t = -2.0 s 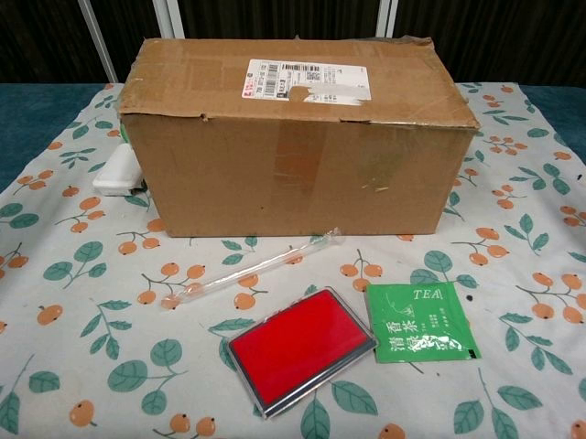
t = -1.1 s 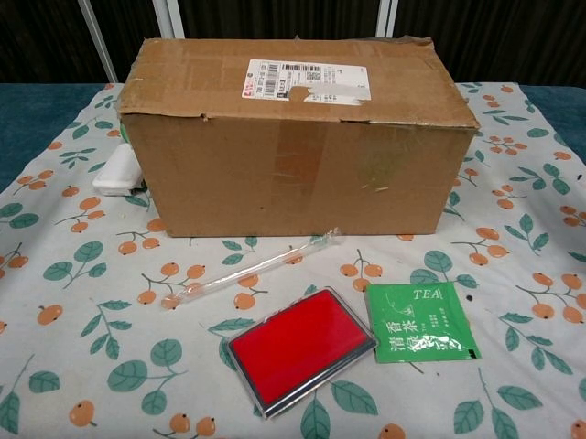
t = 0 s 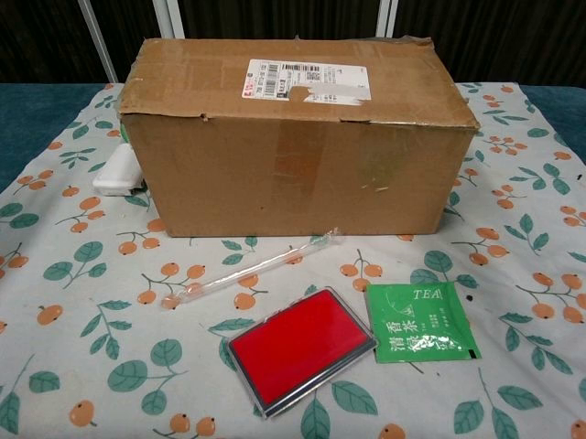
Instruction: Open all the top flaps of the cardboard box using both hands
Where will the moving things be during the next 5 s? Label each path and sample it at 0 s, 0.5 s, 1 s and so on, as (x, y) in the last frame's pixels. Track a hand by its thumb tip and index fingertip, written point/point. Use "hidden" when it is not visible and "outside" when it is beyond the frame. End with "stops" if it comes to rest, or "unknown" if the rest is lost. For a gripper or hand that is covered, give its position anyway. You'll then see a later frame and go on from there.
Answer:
brown cardboard box: (299, 135) (299, 135) (299, 135) (298, 126) (296, 116) (296, 113) (297, 111) (299, 109) (288, 172) (292, 160) (293, 157)
right robot hand: outside outside (419, 38)/(396, 42) (409, 42)/(383, 38) outside outside outside outside outside outside outside

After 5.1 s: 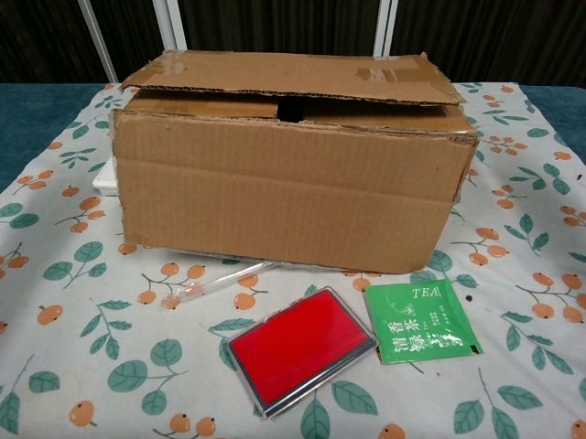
brown cardboard box: (293, 157) (293, 157) (293, 157) (293, 157) (293, 157) (293, 152) (293, 136) (293, 138) (292, 148) (292, 159) (292, 159)
left robot hand: outside (2, 20)/(26, 29) (85, 48)/(111, 57) (128, 79)/(150, 87) (143, 85)/(165, 91) (144, 67)/(166, 70) (146, 7)/(168, 5) outside outside outside (235, 30)/(265, 43)

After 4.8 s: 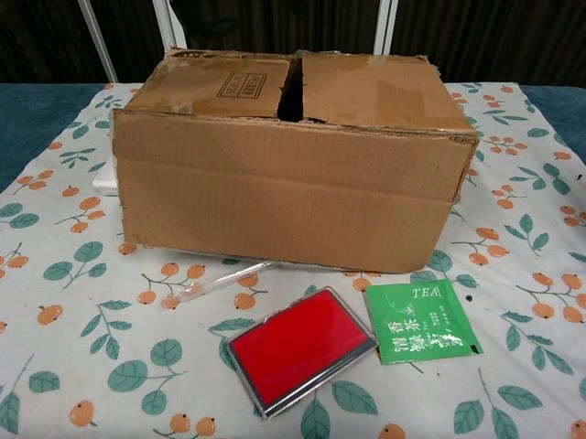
brown cardboard box: (292, 159) (292, 159) (292, 159) (292, 159) (292, 159) (292, 159) (292, 159) (277, 161) (276, 159) (274, 157) (269, 154)
left robot hand: (207, 32)/(236, 24) (268, 33)/(293, 70) (287, 60)/(286, 108) (291, 76)/(286, 120) (298, 83)/(286, 122) (295, 99)/(291, 130) (293, 103)/(284, 128) (264, 97)/(270, 122) (247, 44)/(242, 63) (220, 8)/(230, 22) (197, 0)/(236, 13)

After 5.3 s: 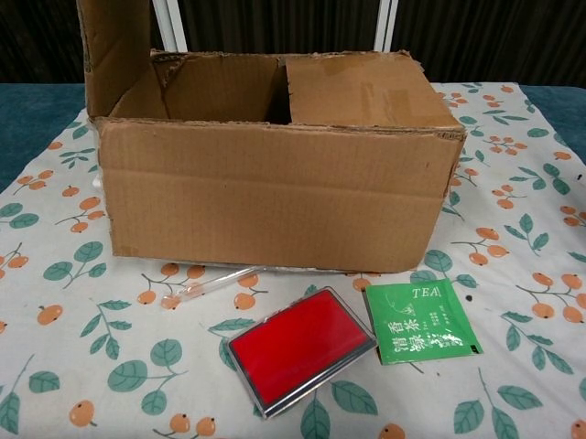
brown cardboard box: (266, 151) (261, 153) (266, 159) (274, 161) stops
right robot hand: outside outside outside outside outside outside outside (267, 48)/(233, 67) (272, 98)/(250, 112) (287, 109)/(273, 119) (312, 94)/(299, 104)

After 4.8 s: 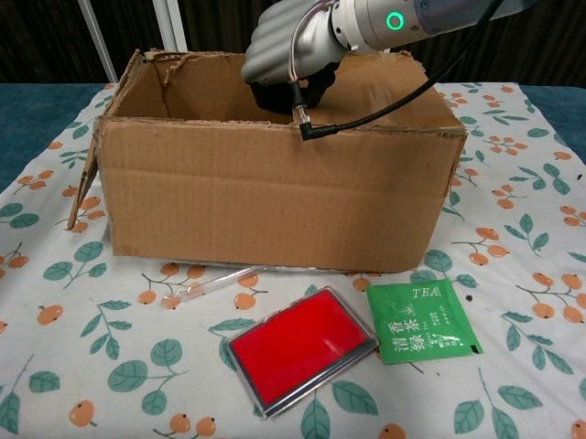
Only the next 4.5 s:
brown cardboard box: (275, 161) (275, 160) (277, 157) (277, 158) (298, 147) (305, 139) (305, 140) (300, 144) stops
right robot hand: (309, 105)/(297, 114) (315, 78)/(302, 88) (320, 27)/(313, 40) outside outside outside outside outside outside outside

